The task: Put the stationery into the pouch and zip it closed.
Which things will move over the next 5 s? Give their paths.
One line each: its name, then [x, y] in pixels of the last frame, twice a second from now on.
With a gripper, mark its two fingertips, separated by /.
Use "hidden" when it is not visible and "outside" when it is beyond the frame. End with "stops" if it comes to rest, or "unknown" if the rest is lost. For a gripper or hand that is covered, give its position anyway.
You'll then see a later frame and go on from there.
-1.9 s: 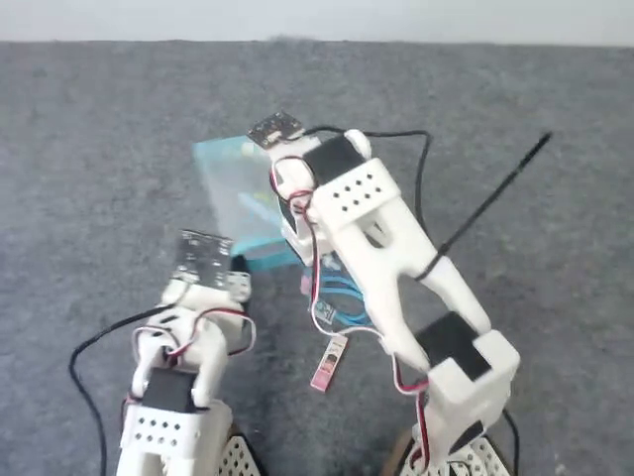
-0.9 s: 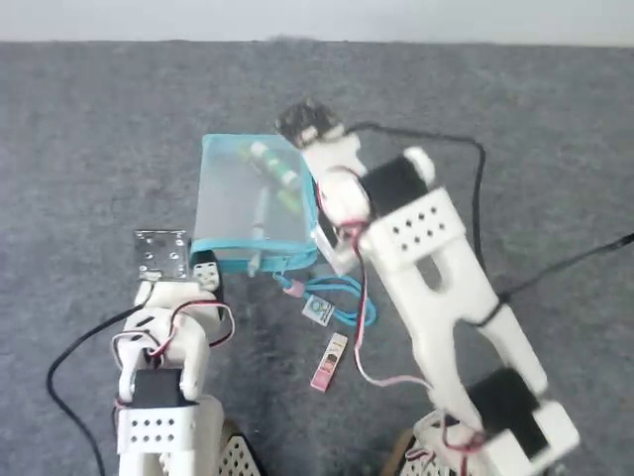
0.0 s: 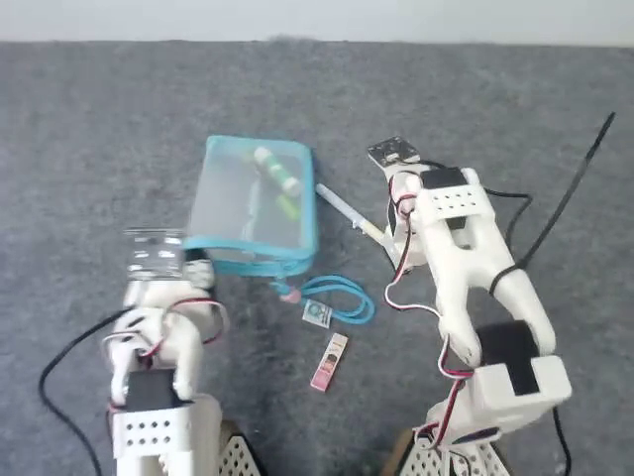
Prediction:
blue-trimmed mesh pouch: [254, 206] [255, 204] [257, 203] [258, 202] [258, 202] [258, 202] [258, 202] [258, 202] [265, 202] stops
light blue pen: [253, 211] [263, 208] [272, 205] [274, 204] [274, 204] [274, 204] [274, 204] [274, 204] [278, 200] [285, 201] [286, 202]
lilac and yellow pen: [357, 218] [357, 218] [357, 218] [376, 213] [394, 224] [334, 253] [322, 290] [297, 267] [282, 229] [274, 213] [265, 206]
left gripper: [187, 248]/[194, 248] [194, 247]/[201, 247] [202, 247]/[209, 247] [204, 247]/[211, 247] [205, 249]/[212, 249] [205, 249]/[212, 249] [205, 249]/[212, 249] [207, 249]/[214, 249] [229, 252]/[236, 253] [227, 250]/[234, 251] [219, 249]/[225, 249]
right gripper: [390, 256]/[416, 234] [388, 251]/[406, 235] [385, 247]/[395, 237] [400, 246]/[409, 238] [423, 259]/[433, 250] [390, 299]/[400, 289] [370, 325]/[378, 315] [339, 295]/[346, 285] [308, 256]/[317, 248] [308, 258]/[331, 241] [321, 356]/[337, 319]

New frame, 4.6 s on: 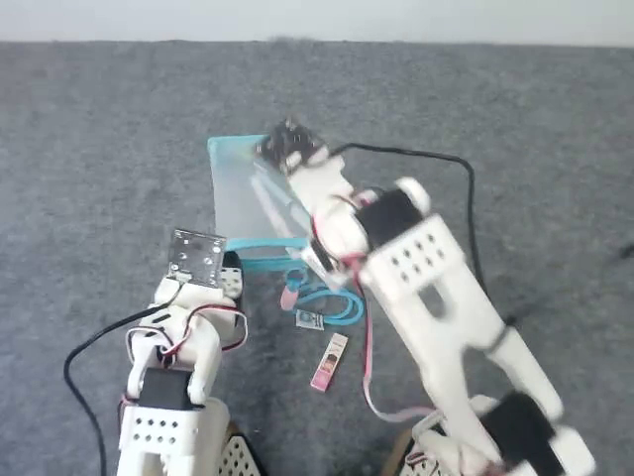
pink eraser: [329, 362] [329, 362] [330, 364] [331, 367] [332, 369] [365, 336] [398, 302] [424, 276] stops
left gripper: [225, 250]/[232, 251] [217, 249]/[224, 249] [217, 249]/[224, 249] [217, 249]/[224, 249] [217, 249]/[224, 249] [217, 249]/[224, 249] [217, 249]/[224, 249] [217, 249]/[224, 249] [217, 249]/[224, 249] [226, 252]/[233, 252] [237, 255]/[244, 256]
right gripper: [309, 261]/[336, 241] [324, 380]/[338, 338] [329, 378]/[335, 345] [333, 377]/[332, 352] [338, 376]/[329, 359] [366, 343]/[366, 328] [395, 310]/[403, 297] [418, 284]/[433, 272] stops

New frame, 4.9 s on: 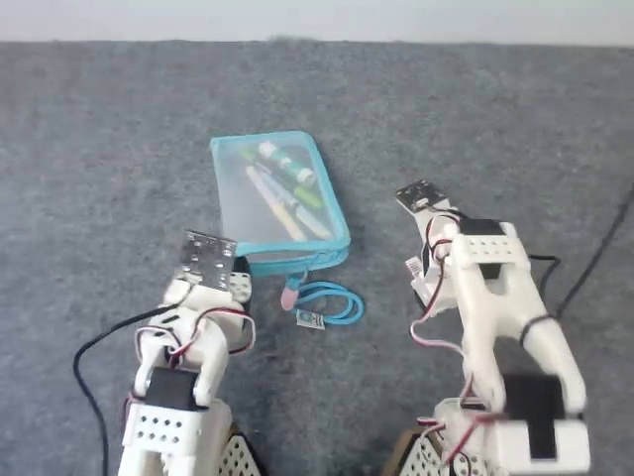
blue-trimmed mesh pouch: [279, 203] [287, 204] [287, 204] [281, 202] [268, 196] [258, 193] [270, 198] stops
light blue pen: [294, 203] [303, 204] [303, 204] hidden hidden hidden [281, 194] stops
lilac and yellow pen: [275, 204] [285, 205] [285, 205] hidden [259, 191] [241, 182] [250, 182] stops
pink eraser: [425, 279] [381, 278] [319, 274] [306, 266] hidden hidden [246, 190] stops
green and white glue stick: [287, 164] [297, 165] [297, 165] [297, 165] hidden [255, 154] [276, 160] stops
left gripper: [236, 255]/[243, 256] [244, 255]/[251, 256] [244, 255]/[251, 256] [246, 254]/[252, 255] [246, 251]/[253, 252] [242, 247]/[249, 248] [229, 251]/[236, 252] [227, 245]/[234, 246] stops
right gripper: [418, 286]/[433, 275] [380, 290]/[393, 278] [320, 287]/[331, 272] [296, 257]/[308, 244] [280, 228]/[297, 214] [273, 217]/[299, 197] [323, 240]/[351, 214] [329, 289]/[363, 243] [323, 276]/[355, 229] [319, 263]/[344, 219] [316, 250]/[332, 212]

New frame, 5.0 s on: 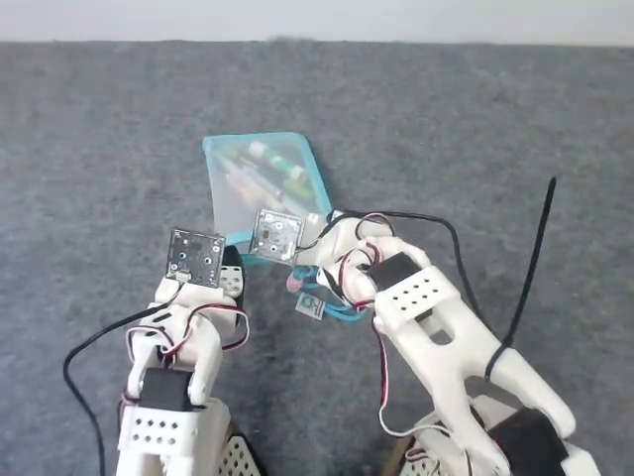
blue-trimmed mesh pouch: [269, 198] [268, 196] [267, 193] [266, 190] [266, 194] [266, 201] [284, 202] [291, 205] stops
light blue pen: [281, 194] hidden hidden hidden hidden hidden hidden [301, 210] [306, 207] stops
lilac and yellow pen: [250, 183] hidden hidden hidden hidden hidden [284, 183] [284, 184] [287, 183] stops
pink eraser: [244, 189] hidden hidden hidden hidden hidden [274, 176] [272, 176] [275, 176] stops
green and white glue stick: [278, 162] hidden hidden hidden hidden hidden [319, 178] [319, 177] [323, 174] stops
green pen: [272, 175] hidden hidden hidden hidden hidden hidden [308, 186] [312, 184] stops
left gripper: [226, 244]/[233, 245] [196, 235]/[226, 234] [197, 238]/[243, 244] [218, 248]/[276, 266] [236, 253]/[277, 267] [253, 256]/[269, 263] [239, 252]/[246, 255] [216, 247]/[223, 249] [224, 249]/[231, 251] [232, 251]/[239, 253] [230, 251]/[237, 253]
right gripper: [316, 251]/[333, 211] [316, 237]/[326, 220] [315, 228]/[322, 220] [314, 224]/[321, 216] [312, 236]/[319, 228] [310, 252]/[317, 244] [329, 259]/[336, 251] [386, 253]/[400, 239] [375, 268]/[398, 241] [335, 281]/[357, 245] [312, 282]/[328, 240]

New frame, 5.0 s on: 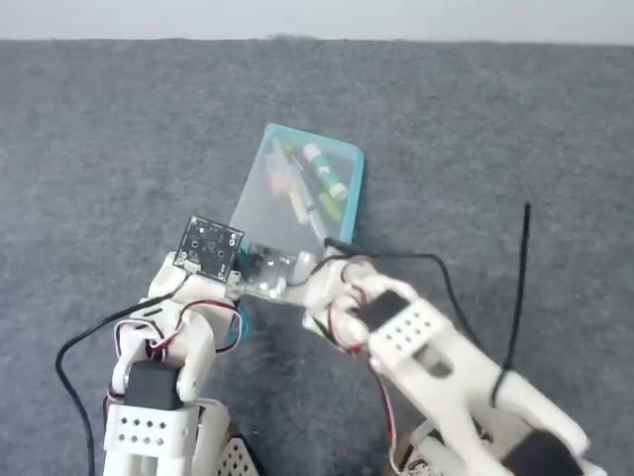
blue-trimmed mesh pouch: [295, 204] [298, 185] [323, 189] [334, 189] [396, 186] [398, 214] stops
light blue pen: [309, 203] [309, 186] [327, 182] [339, 181] hidden hidden hidden [410, 217] stops
lilac and yellow pen: [290, 181] [289, 170] [309, 176] [322, 177] [386, 166] [393, 183] stops
pink eraser: [277, 176] [276, 165] [294, 171] [306, 170] [375, 162] [381, 176] stops
green and white glue stick: [325, 172] [326, 162] [335, 164] [346, 163] [421, 161] [429, 176] stops
green pen: [314, 182] [313, 172] hidden hidden hidden [416, 185] stops
left gripper: [230, 251]/[237, 253] [232, 251]/[239, 253] [240, 252]/[247, 255] [245, 253]/[252, 256] [244, 241]/[289, 255] [237, 238]/[284, 251] [216, 238]/[265, 245] [196, 239]/[246, 239] [174, 247]/[222, 248] [124, 277]/[167, 273] [122, 278]/[165, 273]
right gripper: [312, 282]/[328, 240] [323, 241]/[330, 232] [371, 232]/[377, 224] [383, 234]/[390, 226] [406, 246]/[416, 239] [410, 250]/[443, 229] [424, 266]/[455, 250] [439, 282]/[467, 271] [453, 297]/[474, 291] [451, 304]/[462, 301] [451, 310]/[460, 307]

